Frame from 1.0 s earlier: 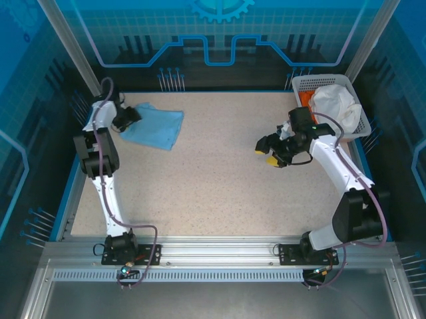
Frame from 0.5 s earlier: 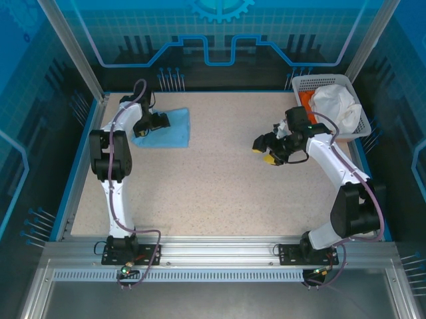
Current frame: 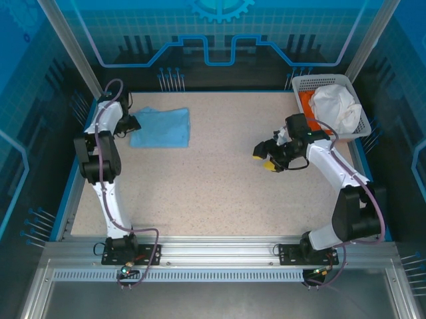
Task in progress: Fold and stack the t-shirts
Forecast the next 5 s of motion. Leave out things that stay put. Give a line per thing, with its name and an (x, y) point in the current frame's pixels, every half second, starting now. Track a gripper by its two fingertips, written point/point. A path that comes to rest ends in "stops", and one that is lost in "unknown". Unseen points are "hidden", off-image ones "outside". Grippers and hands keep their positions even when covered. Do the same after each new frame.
folded blue t-shirt: (160, 128) (160, 127) (154, 126) (134, 120) stops
robot's left gripper: (114, 139)/(133, 131) (156, 128)/(177, 124) (147, 134)/(168, 132) (126, 128)/(146, 125) (130, 128)/(150, 124) (120, 121)/(141, 109) (112, 171)/(134, 160) (119, 163)/(141, 155) (132, 148)/(154, 144) (138, 154)/(161, 153) (135, 149)/(157, 148)
robot's right gripper: (253, 157)/(263, 165) (254, 158)/(263, 167) (255, 158)/(264, 167) (257, 160)/(267, 168) (259, 146)/(270, 154) (279, 135)/(303, 145) (287, 154)/(312, 155) (281, 154)/(304, 154) (279, 145)/(302, 144) (273, 153)/(295, 149) (275, 147)/(298, 144)

